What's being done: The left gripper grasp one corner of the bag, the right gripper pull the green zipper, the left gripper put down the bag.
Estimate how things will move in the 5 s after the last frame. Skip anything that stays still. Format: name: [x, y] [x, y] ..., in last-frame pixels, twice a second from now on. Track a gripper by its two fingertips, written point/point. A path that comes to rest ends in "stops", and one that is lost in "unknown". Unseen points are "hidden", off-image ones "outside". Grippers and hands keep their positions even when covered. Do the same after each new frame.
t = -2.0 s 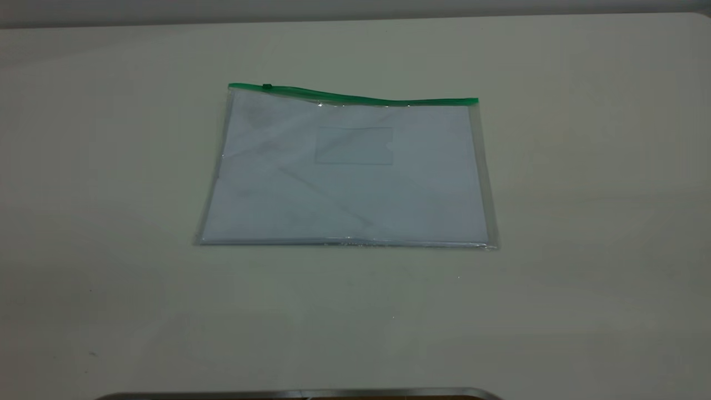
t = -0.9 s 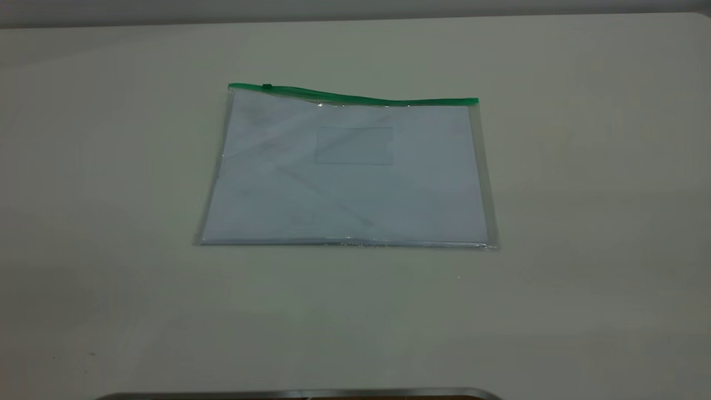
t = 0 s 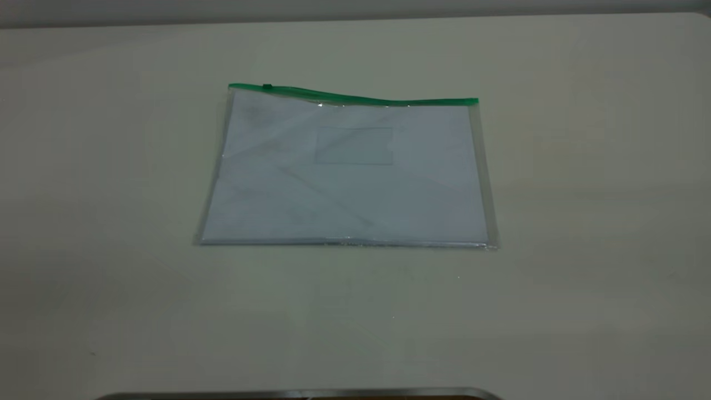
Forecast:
clear plastic bag with green zipper: [350, 171] [350, 171] [350, 171] [350, 171] [350, 171] [350, 170] [355, 173] [360, 177] stops
robot's left gripper: outside outside outside/[47, 44] [154, 73]/[188, 68] [219, 113]/[246, 105] [233, 125]/[259, 117] [251, 123]/[268, 117] [284, 110]/[286, 111] [284, 92]/[284, 94] [284, 91]/[284, 93] [279, 100]/[279, 102]
robot's right gripper: outside outside outside [460, 14]/[488, 9] outside outside outside [380, 9]/[403, 6] outside [275, 47]/[291, 44] [282, 18]/[299, 15]

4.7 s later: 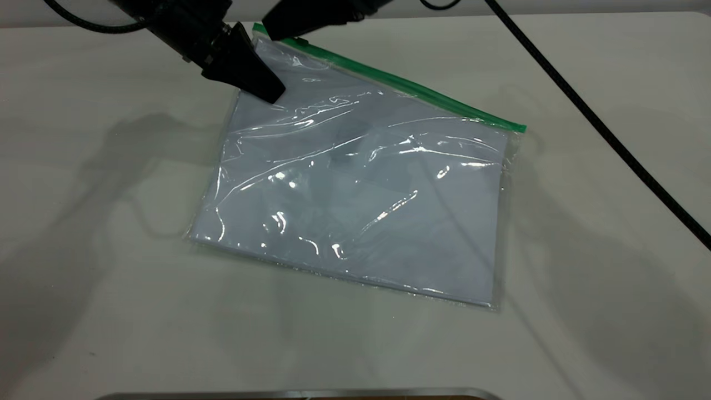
clear plastic bag with green zipper: [361, 178] [360, 181] [359, 182] [359, 182] [354, 169] [335, 143] [319, 129] [328, 141] [336, 153] [347, 171] [358, 188]
robot's left gripper: [280, 96]/[280, 98] [279, 100]/[279, 102] [280, 99]/[280, 102] [279, 99]/[279, 102] [283, 87]/[283, 89] [280, 42]/[280, 43] [238, 1]/[238, 2] outside [270, 40]/[271, 40] outside outside
robot's right gripper: [269, 28]/[285, 25] [290, 43]/[307, 40] [296, 51]/[306, 49] [299, 54]/[300, 53] [318, 45]/[319, 45] [367, 41]/[368, 41] [423, 70]/[424, 70] [467, 82]/[469, 82] outside outside outside

